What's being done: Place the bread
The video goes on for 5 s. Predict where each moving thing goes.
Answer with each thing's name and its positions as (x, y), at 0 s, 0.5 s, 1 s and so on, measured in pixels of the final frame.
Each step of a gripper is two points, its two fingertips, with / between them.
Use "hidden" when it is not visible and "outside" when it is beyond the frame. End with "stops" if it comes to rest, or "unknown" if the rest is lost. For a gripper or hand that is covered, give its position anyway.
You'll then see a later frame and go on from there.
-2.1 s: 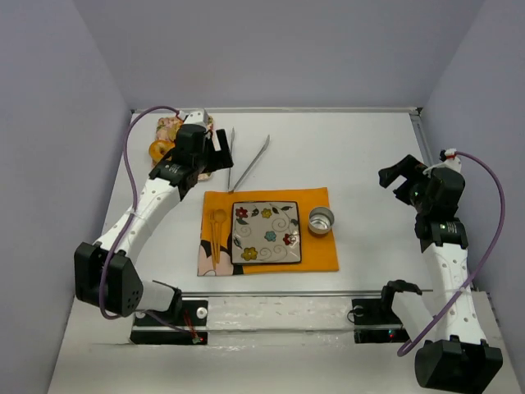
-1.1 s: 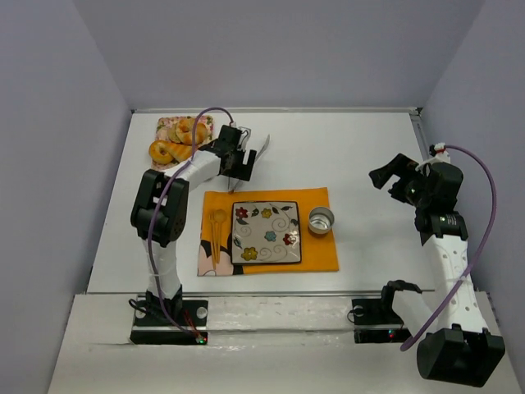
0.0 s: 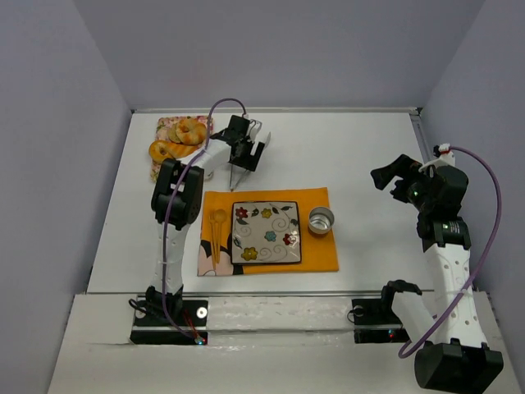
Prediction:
metal tongs: (245, 158) (237, 150) (224, 129) (204, 165) (180, 165) (184, 160) (191, 158) (217, 169) (250, 220) (256, 241) (255, 230)
striped croissant: (182, 152) (182, 152) (182, 152) hidden (182, 152) (182, 152) (188, 151) (219, 144) (267, 201) (277, 234) (276, 236)
robot's left gripper: (233, 160)/(253, 168) (233, 157)/(246, 161) (220, 133)/(233, 131) (190, 180)/(208, 173) (181, 182)/(197, 173) (186, 180)/(203, 171) (191, 169)/(198, 165) (204, 170)/(212, 167) (254, 237)/(262, 237) (249, 252)/(266, 253) (236, 232)/(259, 232)

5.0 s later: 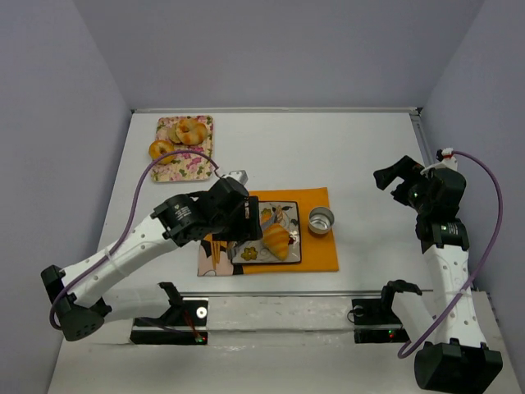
metal tongs: (255, 231) (210, 191) (168, 151) (166, 153) (165, 158) (164, 155) (166, 158) (173, 165) (174, 165) (174, 182) (204, 220)
golden bagel: (162, 151) (162, 151) hidden hidden hidden hidden hidden hidden (171, 146) (182, 156) (222, 192)
robot's left gripper: (237, 234)/(261, 234) (197, 179)/(216, 170) (169, 160)/(183, 149) (167, 168)/(180, 157) (166, 175)/(178, 164) (167, 173)/(179, 161) (169, 174)/(181, 160) (175, 177)/(184, 168) (175, 170)/(180, 164) (169, 188)/(175, 182) (212, 235)/(219, 231)

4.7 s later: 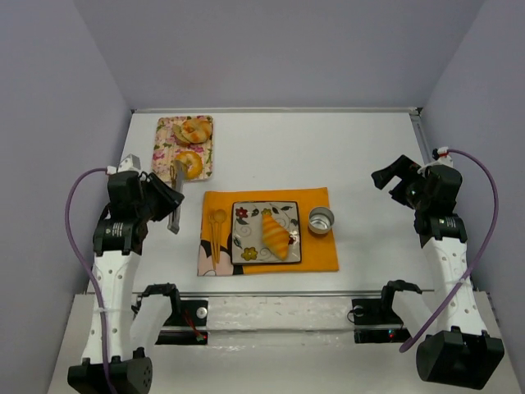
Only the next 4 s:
metal tongs: (176, 195) (222, 236) (228, 239) (218, 222) (186, 204) (157, 210) (160, 220) stops
golden bagel: (188, 165) (245, 210) (255, 220) stops
robot's left gripper: (176, 201)/(182, 196) (225, 243)/(232, 240) (221, 244)/(235, 239) (217, 229)/(229, 224) (185, 199)/(195, 191) (153, 217)/(158, 209) (155, 229)/(169, 208) (147, 188)/(163, 164) (167, 176)/(188, 161)
robot's right gripper: (374, 173)/(395, 186) (374, 173)/(395, 186) (374, 173)/(395, 186) (374, 173)/(395, 186) (374, 173)/(395, 186) (374, 173)/(395, 186) (374, 173)/(396, 186) (377, 172)/(399, 185) (387, 170)/(409, 186)

